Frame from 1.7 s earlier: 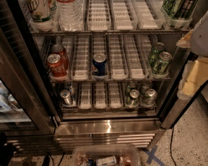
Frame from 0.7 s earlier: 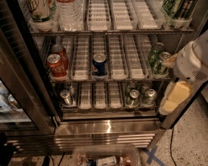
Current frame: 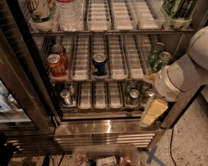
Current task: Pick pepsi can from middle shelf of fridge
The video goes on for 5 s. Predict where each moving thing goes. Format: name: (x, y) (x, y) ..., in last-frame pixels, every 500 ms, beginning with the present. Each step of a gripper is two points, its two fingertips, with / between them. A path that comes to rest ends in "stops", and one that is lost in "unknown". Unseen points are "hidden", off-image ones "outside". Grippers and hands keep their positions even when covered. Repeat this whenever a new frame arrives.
robot gripper with yellow fingers: (142, 125)/(143, 79) (135, 127)/(138, 81) (126, 127)/(132, 81) (117, 127)/(125, 81) (107, 127)/(118, 81) (101, 120)/(119, 78) (94, 112)/(120, 75) (88, 105)/(121, 72) (84, 96)/(122, 70) (82, 95)/(121, 72) (82, 95)/(122, 74)

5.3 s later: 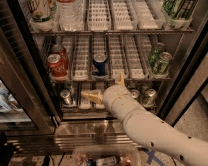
robot gripper with yellow fingers: (81, 93)/(121, 72) (84, 84)/(116, 67) (88, 76)/(111, 65) (88, 74)/(112, 64) (88, 73)/(113, 64) (88, 73)/(112, 64) (86, 71)/(109, 63) (86, 67)/(110, 61) (88, 66)/(109, 60) (90, 65)/(108, 59) (88, 63)/(107, 57)

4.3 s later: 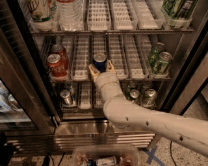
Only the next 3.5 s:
blue Pepsi can: (100, 65) (99, 63) (97, 61) (97, 60) (97, 64) (100, 72) (103, 73) (104, 73)
robot gripper with yellow fingers: (90, 65)/(109, 60) (89, 63)/(108, 58) (87, 61)/(107, 55) (86, 61)/(106, 55) (86, 65)/(106, 58) (89, 73)/(109, 65) (91, 76)/(111, 66) (93, 75)/(112, 64)

